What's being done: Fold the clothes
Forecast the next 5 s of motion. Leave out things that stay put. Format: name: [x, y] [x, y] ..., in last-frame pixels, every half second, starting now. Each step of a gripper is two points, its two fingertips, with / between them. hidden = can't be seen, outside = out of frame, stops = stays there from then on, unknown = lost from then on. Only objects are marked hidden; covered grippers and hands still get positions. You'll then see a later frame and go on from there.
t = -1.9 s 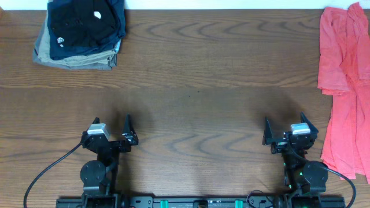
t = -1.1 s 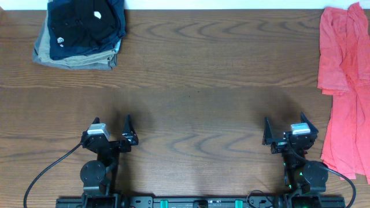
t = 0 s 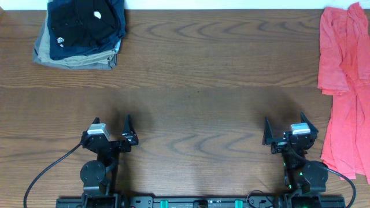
robot's right gripper: [266, 118]/[299, 113] [266, 118]/[299, 113] [266, 117]/[299, 113] [233, 151]/[249, 125] [238, 156]/[249, 127] [245, 146]/[260, 117] [253, 96]/[281, 76] [304, 56]/[342, 61] [310, 62]/[342, 66] [316, 75]/[342, 80] [319, 85]/[328, 86]

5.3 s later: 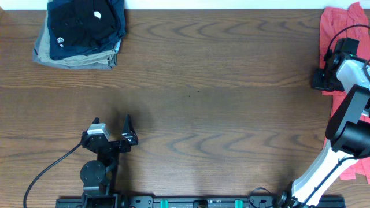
coral red T-shirt: [349, 92] [349, 90] [305, 96] [250, 108] [246, 109] stops
robot's right gripper: [323, 87]/[323, 87] [311, 61]/[311, 61] [210, 72]/[210, 72] [163, 103]/[180, 94] [214, 86]/[240, 85] [251, 97]/[281, 105] [299, 106]/[330, 126] [274, 78]/[298, 92] [253, 83]/[270, 89] [244, 88]/[259, 92] [250, 91]/[259, 93]

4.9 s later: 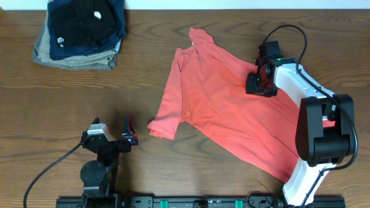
coral red T-shirt: [246, 109] [246, 109] [246, 109] [246, 109] [246, 109] [249, 105] [252, 99] stops
robot's right gripper: [248, 90]/[258, 92] [257, 87]/[257, 87] [251, 88]/[263, 90] [253, 90]/[259, 92] [254, 91]/[254, 91] [280, 42]/[280, 42] [316, 17]/[348, 29] [297, 55]/[326, 68] [337, 81]/[365, 102] [359, 118]/outside [347, 136]/[353, 156]

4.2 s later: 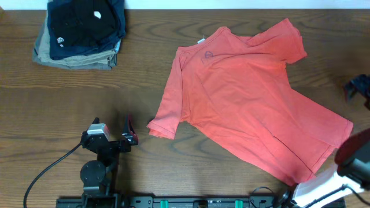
coral red T-shirt: [252, 100] [252, 100] [252, 100] [252, 100] [252, 100] [252, 100] [253, 100] [258, 98] [261, 96] stops
robot's right gripper: [350, 101]/outside [356, 125]/[368, 155] [347, 140]/[353, 159] [344, 146]/[350, 161] [348, 148]/[348, 150] [347, 149]/[347, 149] outside outside outside outside [366, 69]/outside

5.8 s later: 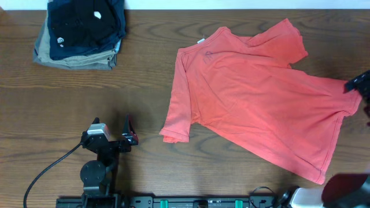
robot's left gripper: [98, 119]/[126, 118] [98, 119]/[126, 117] [104, 119]/[129, 117] [127, 120]/[149, 128] [140, 98]/[165, 109] [164, 101]/[190, 113] [174, 97]/[198, 106] [175, 99]/[200, 104] [176, 104]/[197, 108] [176, 106]/[194, 110] [178, 107]/[196, 111]
robot's right gripper: [345, 93]/[367, 122] [308, 113]/[324, 139] [304, 115]/[320, 141] stops

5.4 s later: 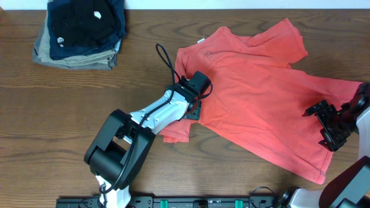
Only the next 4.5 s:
coral red T-shirt: [261, 97] [261, 97] [261, 97] [261, 97] [261, 97] [254, 97] [234, 99] stops
robot's left gripper: [176, 108]/[194, 111] [176, 108]/[192, 111] [178, 109]/[189, 111] [182, 108]/[184, 108] [181, 107]/[181, 107] [139, 93]/[139, 92] [113, 98]/[113, 98] [111, 100]/[111, 100] stops
robot's right gripper: [304, 116]/[319, 141] [304, 116]/[319, 141] [304, 116]/[319, 141] [304, 116]/[319, 141] [304, 116]/[319, 141] [304, 116]/[319, 141] [304, 116]/[319, 141] [302, 112]/[315, 137] [299, 128]/[313, 149] [294, 136]/[307, 156]

